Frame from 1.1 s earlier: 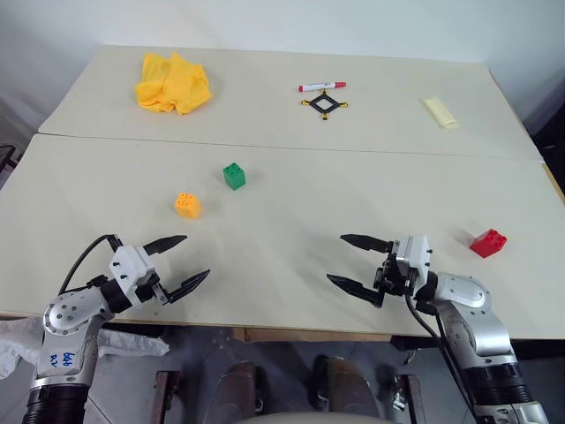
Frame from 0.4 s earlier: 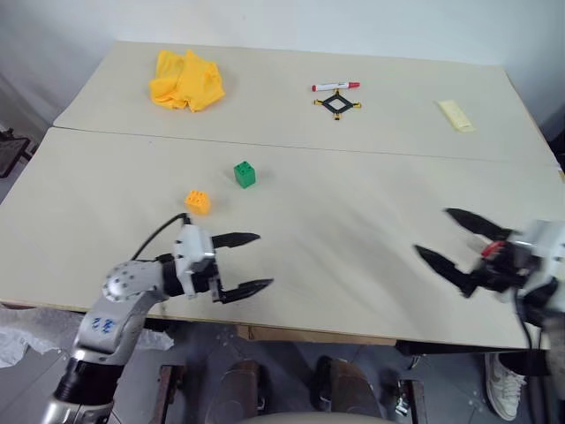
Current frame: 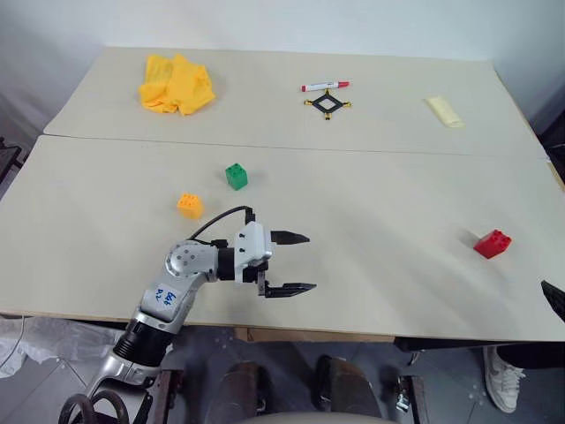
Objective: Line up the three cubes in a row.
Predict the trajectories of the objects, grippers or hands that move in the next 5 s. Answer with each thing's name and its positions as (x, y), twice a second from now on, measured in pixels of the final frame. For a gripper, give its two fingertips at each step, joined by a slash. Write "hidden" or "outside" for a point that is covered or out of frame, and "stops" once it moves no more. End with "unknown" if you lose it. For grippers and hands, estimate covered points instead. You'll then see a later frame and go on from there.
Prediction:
red cube: (493, 244) (494, 243) (497, 243) (410, 237) (345, 236) (338, 239) stops
green cube: (237, 177) (237, 177) (240, 176) (242, 175) (240, 175) (237, 175) (238, 175) (241, 175) (238, 174) (244, 173) (273, 210)
left gripper: (310, 239)/(317, 285) (309, 233)/(318, 278) (300, 237)/(310, 280) (265, 240)/(278, 280) (244, 242)/(259, 281) (218, 238)/(238, 274) (191, 213)/(217, 246) (174, 174)/(204, 206) (213, 158)/(235, 184) (239, 163)/(252, 182) (273, 199)/(276, 217)
right gripper: (563, 247)/(541, 281) (549, 227)/(516, 253) (503, 231)/(483, 253) (408, 224)/(401, 243) (337, 225)/(337, 244) (345, 213)/(345, 247) (372, 200)/(364, 242) (402, 195)/(383, 232) (402, 204)/(381, 240) (400, 212)/(378, 248) (399, 226)/(380, 262)

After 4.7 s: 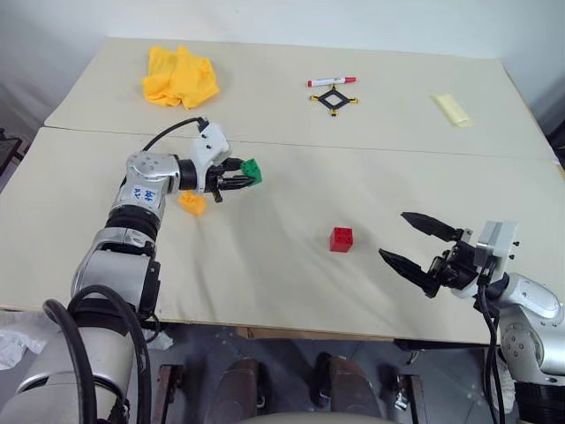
green cube: (251, 172) (289, 235) (291, 232) (282, 232) (285, 233) (288, 233) (289, 233) (289, 233) (286, 233) stops
orange cube: (192, 202) hidden hidden (185, 205) (188, 204) (190, 203) (194, 204) (217, 213) (243, 230) (240, 231) (237, 231)
left gripper: (246, 163)/(256, 179) (290, 223)/(290, 243) (295, 218)/(293, 248) (223, 167)/(235, 211) (196, 176)/(219, 205) (170, 185)/(203, 199) (191, 192)/(210, 207) (227, 204)/(232, 223) (247, 223)/(248, 243) (211, 225)/(217, 254) (175, 227)/(186, 264)
right gripper: (401, 214)/(378, 250) (398, 234)/(381, 269) (403, 240)/(387, 277) (373, 231)/(363, 271) (364, 227)/(356, 270) (355, 224)/(349, 269) (358, 225)/(349, 268) (365, 227)/(353, 268) (371, 231)/(359, 271) (377, 225)/(369, 268) (382, 219)/(379, 264)

